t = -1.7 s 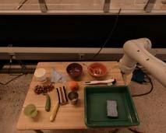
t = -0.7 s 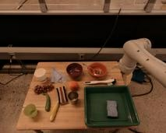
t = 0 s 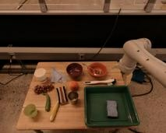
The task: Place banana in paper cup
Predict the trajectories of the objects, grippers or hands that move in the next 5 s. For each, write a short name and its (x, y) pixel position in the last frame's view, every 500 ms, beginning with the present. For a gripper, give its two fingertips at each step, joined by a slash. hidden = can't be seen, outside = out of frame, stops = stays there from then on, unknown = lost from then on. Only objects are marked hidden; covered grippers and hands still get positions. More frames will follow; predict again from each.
robot's right gripper: (124, 86)/(111, 72) (124, 86)/(111, 72) (120, 91)/(106, 77) (102, 96)/(88, 85) (85, 101)/(70, 91) (78, 106)/(62, 97) (78, 106)/(62, 97) (71, 108)/(55, 100) (67, 110)/(51, 103) (66, 112)/(50, 105) (65, 114)/(49, 107)

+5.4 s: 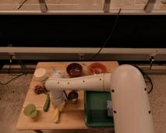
yellow banana: (57, 113) (55, 111) (52, 104) (51, 99) (50, 94) (50, 87) (52, 78) (48, 75) (43, 73) (38, 71) (37, 72)
robot's right gripper: (62, 114)/(53, 110) (57, 111)/(56, 111) (54, 106)/(53, 105) (50, 95)/(49, 94) (50, 90)/(49, 90) (51, 89)/(50, 89) (54, 79)/(53, 78) (51, 75)/(50, 75) (45, 73)/(45, 73) (40, 72)/(39, 71) (42, 74)/(34, 69)

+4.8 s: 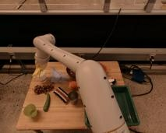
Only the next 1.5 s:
robot's right gripper: (41, 73)/(37, 70) (44, 75)/(32, 68) (45, 76)/(31, 68) (50, 75)/(35, 67)

